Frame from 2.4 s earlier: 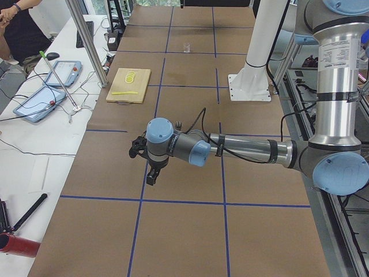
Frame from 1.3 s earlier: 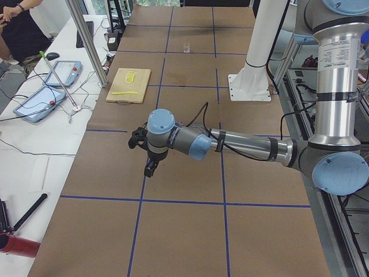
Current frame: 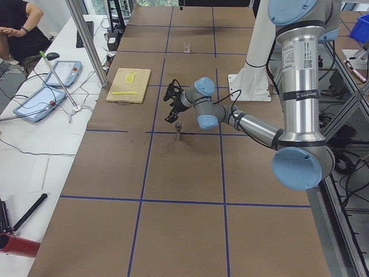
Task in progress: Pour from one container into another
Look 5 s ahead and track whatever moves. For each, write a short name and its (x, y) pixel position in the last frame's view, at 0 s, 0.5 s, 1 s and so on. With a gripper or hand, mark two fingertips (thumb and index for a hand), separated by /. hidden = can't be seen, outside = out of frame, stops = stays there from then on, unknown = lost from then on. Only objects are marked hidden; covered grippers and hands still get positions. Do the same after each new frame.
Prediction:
hand on the left: (14, 29)/(18, 32) (15, 29)/(21, 32) (13, 29)/(18, 32) (11, 29)/(16, 32) (11, 27)/(11, 26) (13, 24)/(7, 19) (11, 28)/(12, 26) (10, 32)/(16, 33) (11, 31)/(17, 33) (22, 38)/(27, 41) (35, 49)/(41, 52)
hand on the right: (12, 31)/(7, 34) (13, 31)/(7, 34) (11, 31)/(6, 33) (9, 31)/(4, 32) (11, 28)/(6, 29) (14, 25)/(8, 25) (13, 26)/(8, 28) (12, 28)/(7, 31) (13, 29)/(7, 33) (21, 36)/(18, 41) (32, 47)/(33, 52)
robot's left gripper: (165, 120)/(170, 107) (172, 124)/(175, 110) (178, 124)/(179, 110) (179, 126)/(180, 113) (181, 131)/(182, 119) (181, 136)/(182, 123) (179, 133)/(180, 121) (178, 136)/(178, 125) (177, 137)/(178, 126) (177, 138)/(178, 128) (176, 135)/(176, 129)

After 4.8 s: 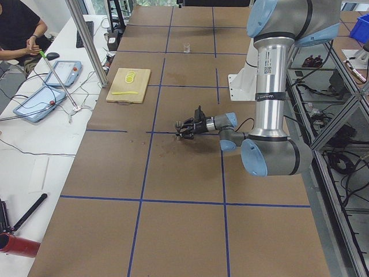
steel jigger: (178, 130) (178, 130) (178, 119) (179, 107) (179, 94) (177, 87) (175, 83) stops
hand on the left: (35, 48)/(40, 51) (37, 52)/(42, 54) (37, 54)/(41, 57) (37, 56)/(39, 60) (37, 58)/(37, 63) stops
hand on the right: (29, 44)/(31, 50) (38, 52)/(35, 57) outside outside outside outside outside (25, 34)/(27, 38) (14, 19)/(14, 20) (4, 4)/(1, 2) (3, 3)/(0, 1)
robot's left gripper: (176, 136)/(178, 127) (175, 134)/(176, 130) (174, 131)/(175, 129) (174, 117)/(175, 114) (176, 97)/(177, 94) (174, 88)/(175, 86) (173, 86)/(174, 84) stops
robot's right gripper: (180, 10)/(178, 6) (180, 10)/(178, 6) (180, 10)/(178, 6) (180, 11)/(178, 7) (184, 20)/(182, 18) (191, 30)/(189, 27) (194, 40)/(192, 36) (193, 42)/(193, 36) (192, 41)/(192, 36) (192, 48)/(192, 42) (192, 51)/(192, 44)

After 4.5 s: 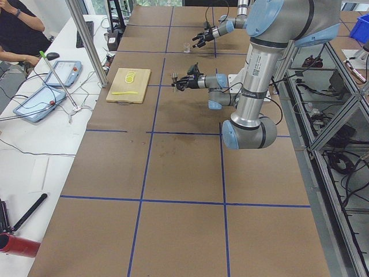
small clear glass cup: (187, 48) (187, 48) (187, 48) (187, 48) (187, 48) (186, 48) (185, 47) (183, 45) (180, 46) (177, 47) (175, 48)
robot's right gripper: (192, 49)/(192, 42) (192, 51)/(192, 44) (189, 50)/(190, 43) (187, 53)/(187, 47) (186, 53)/(186, 47) (186, 53)/(186, 47) (185, 52)/(185, 49) (182, 50)/(182, 46) (178, 52)/(177, 48) (174, 53)/(173, 48) (173, 53)/(171, 48)

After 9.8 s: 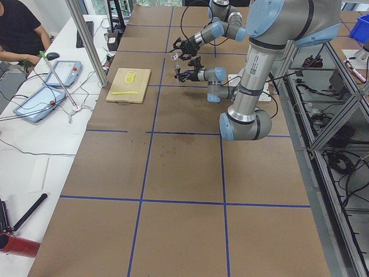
steel jigger: (178, 75) (178, 75) (178, 75) (178, 75) (178, 74) (178, 74) (178, 81) (179, 96) (185, 123) (189, 131) (193, 133)
small clear glass cup: (175, 56) (175, 56) (175, 56) (175, 55) (175, 50) (174, 45) (176, 41) (178, 38) stops
robot's left gripper: (175, 77)/(176, 76) (175, 77)/(176, 76) (175, 77)/(176, 76) (175, 77)/(176, 76) (175, 76)/(176, 75) (175, 76)/(177, 75) (175, 78)/(177, 76) (174, 98)/(176, 96) (181, 128)/(182, 126) (189, 135)/(190, 132) (191, 138)/(192, 136)
robot's right gripper: (174, 60)/(169, 54) (174, 59)/(169, 53) (174, 60)/(169, 54) (174, 60)/(170, 53) (173, 57)/(169, 50) (171, 52)/(169, 45) (174, 46)/(172, 40) stops

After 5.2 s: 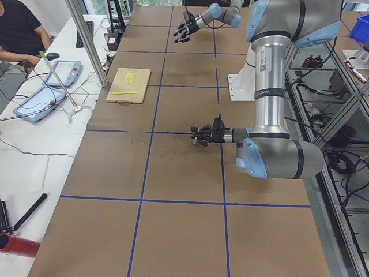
robot's left gripper: (191, 137)/(192, 134) (191, 135)/(192, 132) (192, 132)/(193, 129) (192, 131)/(193, 128) (192, 131)/(193, 127) (192, 132)/(194, 127) (193, 136)/(198, 124) (196, 137)/(202, 126) (200, 142)/(208, 131) (204, 154)/(213, 144) (198, 164)/(207, 154)

